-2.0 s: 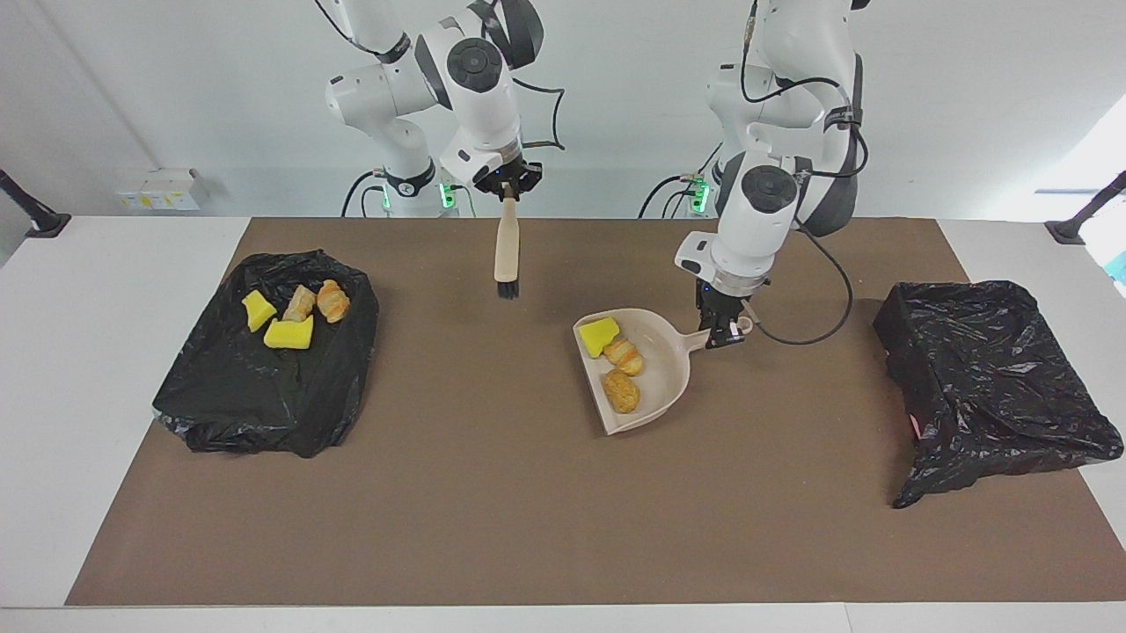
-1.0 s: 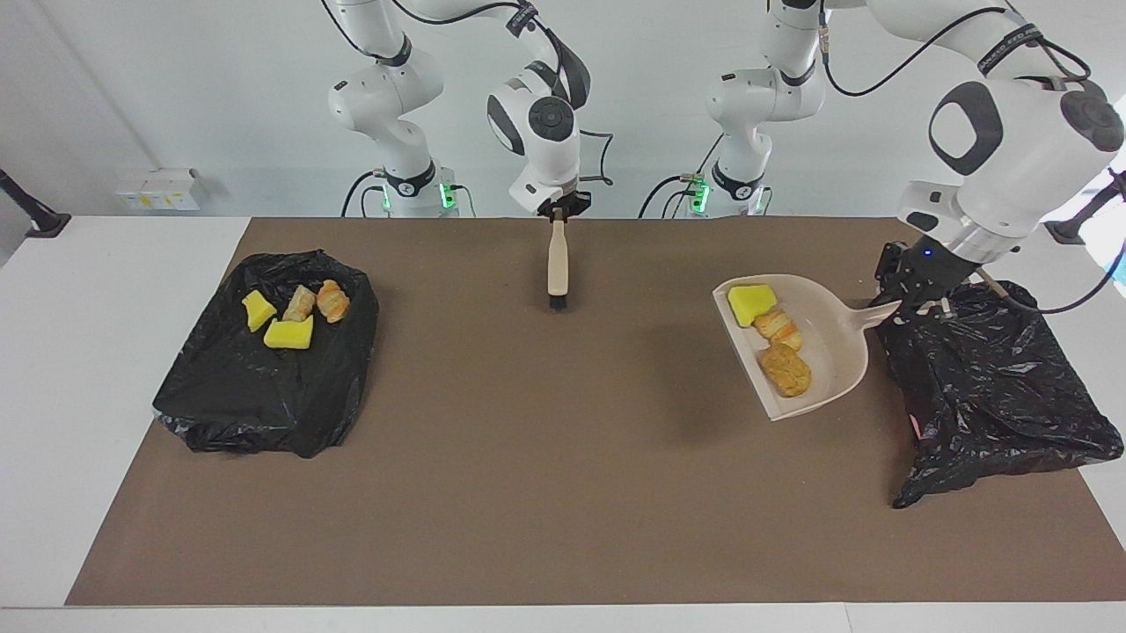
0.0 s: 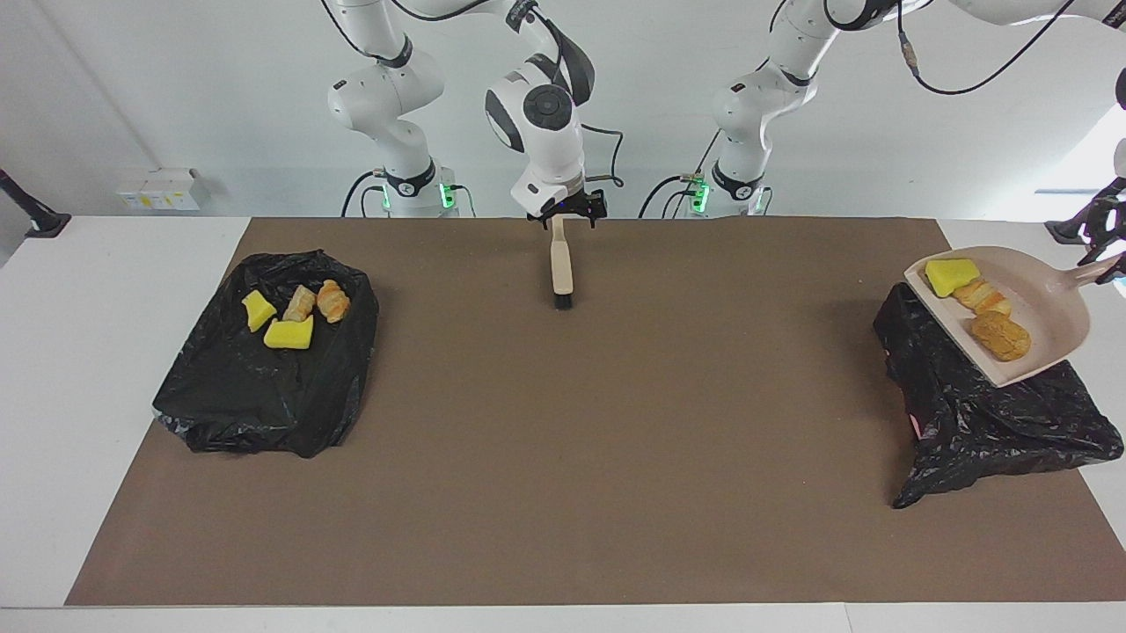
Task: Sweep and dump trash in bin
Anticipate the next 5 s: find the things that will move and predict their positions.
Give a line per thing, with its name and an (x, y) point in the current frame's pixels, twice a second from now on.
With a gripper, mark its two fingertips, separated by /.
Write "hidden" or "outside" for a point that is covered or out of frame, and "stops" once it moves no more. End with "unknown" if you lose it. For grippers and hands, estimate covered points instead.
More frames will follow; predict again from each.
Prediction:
beige dustpan: (1003, 311) (1066, 315) (1061, 325) (1077, 314) (1078, 310) (997, 325) (918, 344) (823, 362) (719, 365) (626, 390) (593, 403)
yellow sponge piece: (952, 276) (1006, 281) (955, 317) (975, 322) (975, 324) hidden hidden (975, 324) stops
small pale croissant: (980, 297) (1038, 304) (971, 343) (949, 350) (954, 353) hidden hidden (954, 353) stops
golden brown nugget: (999, 334) (1054, 341) (978, 385) (954, 396) stops
robot's left gripper: (1087, 265)/(1103, 280) outside outside outside outside (1100, 266)/(1114, 281) (995, 280)/(1012, 293) (860, 281)/(880, 289) (727, 281)/(746, 284) (611, 324)/(628, 325) (582, 330)/(599, 331)
robot's right gripper: (548, 226)/(591, 225) (541, 234)/(589, 230) (461, 242)/(515, 236) (403, 241)/(460, 239) (362, 237)/(420, 240) (313, 227)/(372, 233) (271, 216)/(330, 222) (254, 219)/(315, 225) (232, 220)/(292, 226) (245, 215)/(305, 220) (245, 215)/(305, 220)

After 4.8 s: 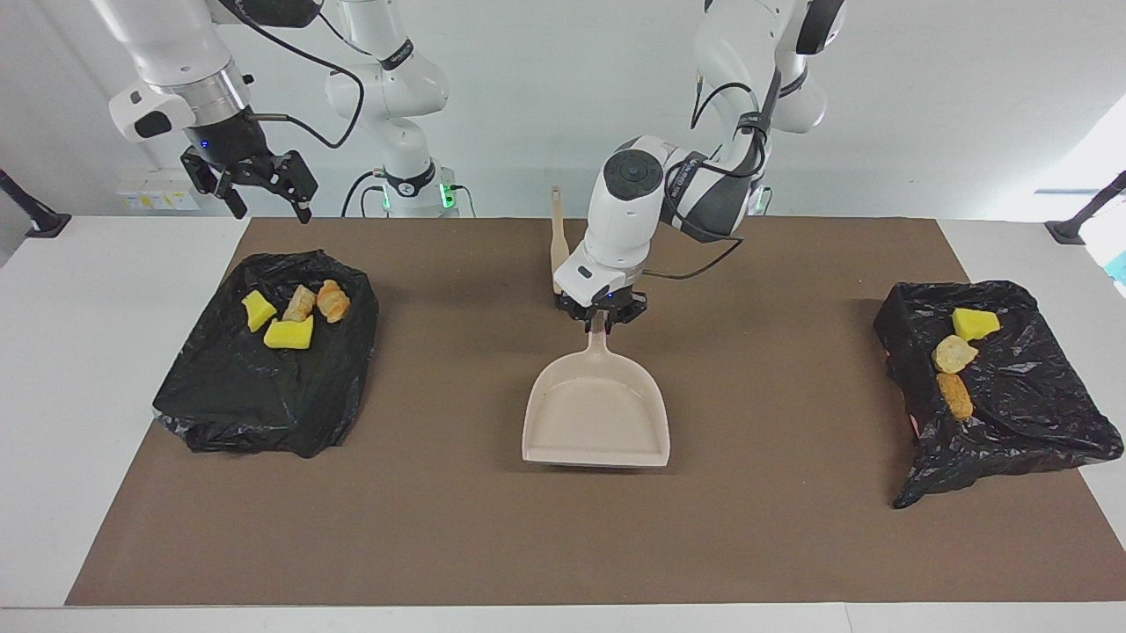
beige dustpan: (596, 403) (586, 403) (561, 401) stops
robot's left gripper: (588, 330)/(605, 331) (577, 332)/(594, 333) (553, 337)/(576, 338) (586, 341)/(636, 339) (707, 347)/(761, 348) (826, 305)/(885, 314) (879, 271)/(942, 277) (876, 263)/(937, 265) (863, 243)/(924, 246) stops

